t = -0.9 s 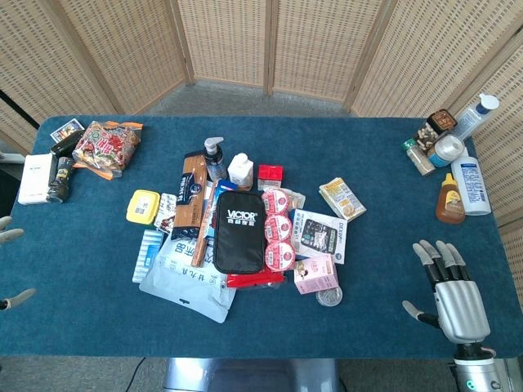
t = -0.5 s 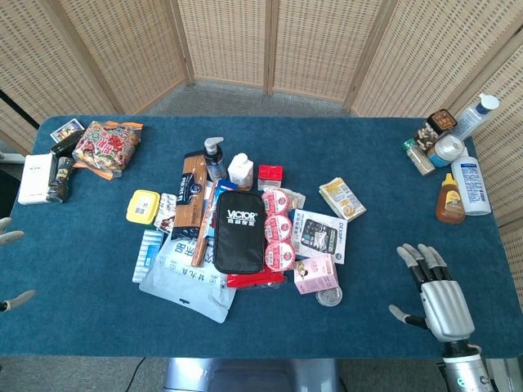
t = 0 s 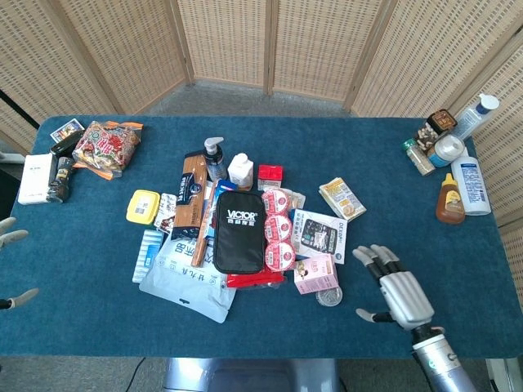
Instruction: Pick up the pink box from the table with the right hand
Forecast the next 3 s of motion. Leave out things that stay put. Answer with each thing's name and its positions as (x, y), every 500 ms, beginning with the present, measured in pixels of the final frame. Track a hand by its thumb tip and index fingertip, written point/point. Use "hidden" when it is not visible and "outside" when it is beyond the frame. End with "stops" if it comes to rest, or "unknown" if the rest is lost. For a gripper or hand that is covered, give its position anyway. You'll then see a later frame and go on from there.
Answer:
pink box: (315, 274) (315, 274) (315, 274) (315, 274) (311, 275) (328, 268) (347, 254)
right robot hand: (357, 310)/(353, 252) (342, 307)/(332, 252) (337, 296)/(328, 243) (330, 292)/(324, 238) (324, 293)/(322, 257) (338, 287)/(340, 252) (356, 275)/(360, 238)

